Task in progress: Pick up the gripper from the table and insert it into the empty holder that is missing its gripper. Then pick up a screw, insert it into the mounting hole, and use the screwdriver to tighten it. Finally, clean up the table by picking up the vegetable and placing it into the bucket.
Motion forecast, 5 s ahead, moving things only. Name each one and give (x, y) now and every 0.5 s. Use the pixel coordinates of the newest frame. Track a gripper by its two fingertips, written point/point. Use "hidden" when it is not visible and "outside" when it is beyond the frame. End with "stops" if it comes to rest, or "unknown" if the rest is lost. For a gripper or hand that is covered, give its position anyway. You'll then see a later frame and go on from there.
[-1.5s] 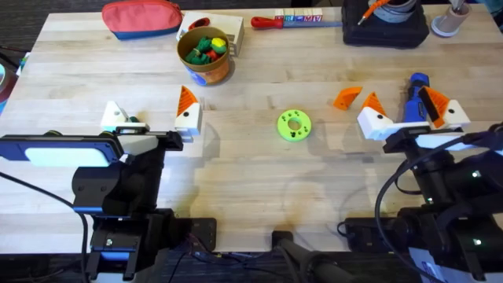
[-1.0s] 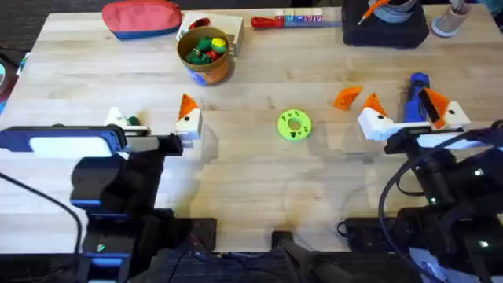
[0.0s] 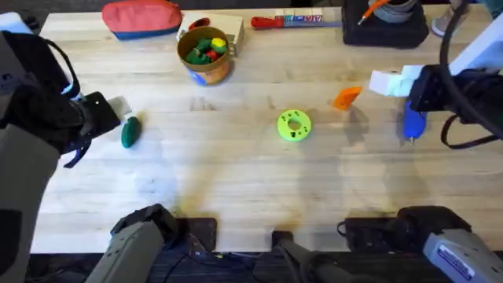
left gripper: (71, 118)/(118, 112) (110, 97)/(166, 99) (149, 76)/(215, 86) (189, 55)/(263, 73) (188, 73)/(265, 105) (193, 85)/(267, 120) (200, 95)/(269, 130) (207, 105)/(270, 140) stops
right gripper: (376, 93)/(401, 72) (374, 112)/(395, 91) (372, 130)/(389, 110) (369, 149)/(384, 128) (369, 155)/(382, 133) (369, 156)/(382, 134) (369, 156)/(382, 134) (369, 156)/(382, 134) (367, 115)/(379, 94) (354, 108)/(362, 89) (341, 102)/(348, 85)

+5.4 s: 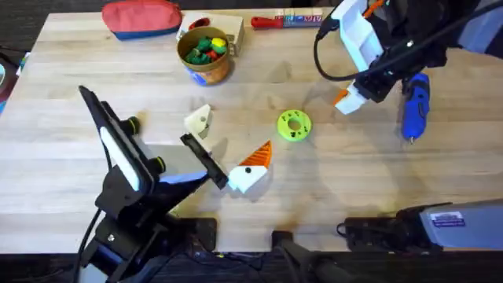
orange gripper finger piece: (347, 97) (347, 97) (356, 82) (346, 74) (306, 90) (257, 116) (243, 127) (233, 124) (229, 128) stops
left gripper: (207, 105)/(270, 140) (207, 105)/(270, 140) (207, 105)/(270, 140) (208, 105)/(271, 140) (214, 109)/(274, 146) (223, 114)/(279, 155) (223, 114)/(279, 155) (218, 111)/(276, 149) (221, 113)/(277, 150) (219, 113)/(276, 148) (217, 112)/(274, 146)
right gripper: (334, 103)/(346, 88) (339, 101)/(345, 93) (353, 82)/(357, 77) (342, 72)/(345, 73) (300, 89)/(303, 94) (250, 119)/(255, 126) (238, 126)/(243, 134) (228, 121)/(234, 130) (220, 125)/(227, 133) (217, 126)/(224, 133) (214, 128)/(221, 132)

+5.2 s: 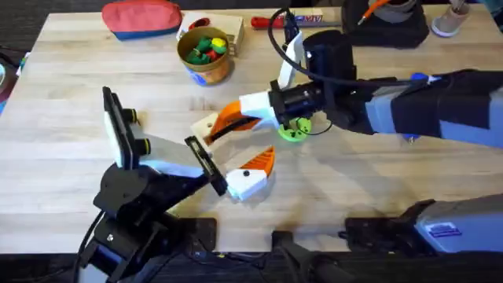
left gripper: (217, 112)/(273, 145) (217, 112)/(274, 146) (228, 117)/(275, 148) (245, 124)/(277, 150) (251, 125)/(276, 148) (245, 119)/(271, 139) stops
right gripper: (213, 128)/(221, 132) (214, 126)/(222, 133) (220, 120)/(229, 129) (229, 114)/(237, 123) (236, 111)/(243, 121) (236, 114)/(243, 123) (235, 115)/(242, 124) (233, 120)/(238, 127) (232, 119)/(236, 126) (230, 117)/(236, 126) (229, 115)/(238, 127)

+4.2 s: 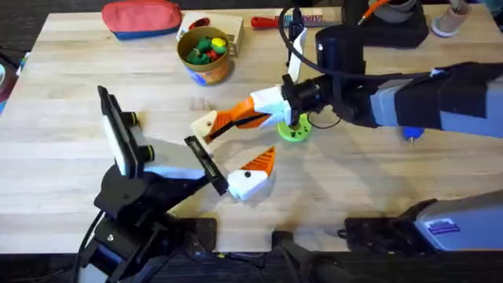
right gripper: (230, 119)/(235, 125) (230, 117)/(237, 126) (229, 115)/(239, 127) (229, 112)/(240, 128) (246, 120)/(258, 129) (264, 128)/(275, 130) (281, 135)/(292, 130) (276, 141)/(287, 136) (285, 138)/(293, 133) (290, 137)/(295, 133) (291, 137)/(294, 133)

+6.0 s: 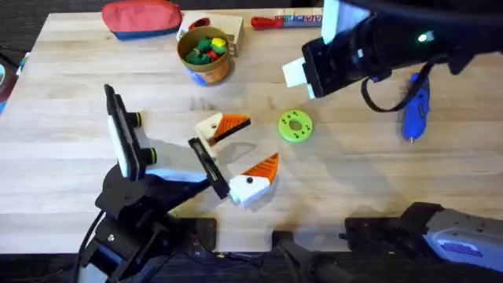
orange gripper finger piece: (227, 127) (238, 136) stops
small black screw: hidden (251, 109) hidden hidden hidden hidden (225, 135) (225, 135) hidden hidden hidden
left gripper: (251, 120)/(278, 153) (262, 132)/(285, 172) (264, 135)/(285, 176) stops
right gripper: (284, 83)/(288, 86) (250, 107)/(253, 110) (228, 128)/(231, 131) (224, 134)/(227, 136) (224, 134)/(227, 136) (224, 134)/(227, 136) (226, 137)/(231, 133) (226, 136)/(230, 132) (223, 134)/(227, 131) (220, 133)/(223, 131) (228, 139)/(235, 135)

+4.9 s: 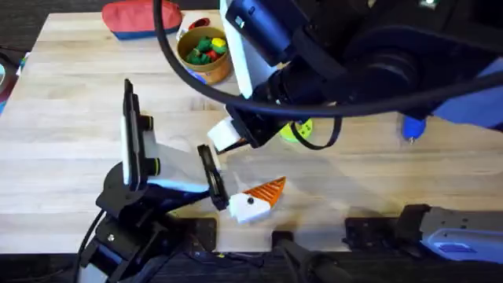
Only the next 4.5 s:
orange gripper finger piece: (240, 138) (243, 144) (245, 150) (248, 153) stops
left gripper: (264, 135)/(285, 176) (267, 141)/(282, 169) (271, 147)/(278, 162) (272, 150)/(276, 157) stops
right gripper: (219, 138)/(222, 136) (267, 144)/(286, 128) (316, 151)/(351, 121) (319, 157)/(347, 128) (346, 135)/(377, 125) (399, 95)/(448, 109) (405, 91)/(449, 103) (395, 90)/(433, 99) (397, 89)/(426, 95) (406, 81)/(429, 89)

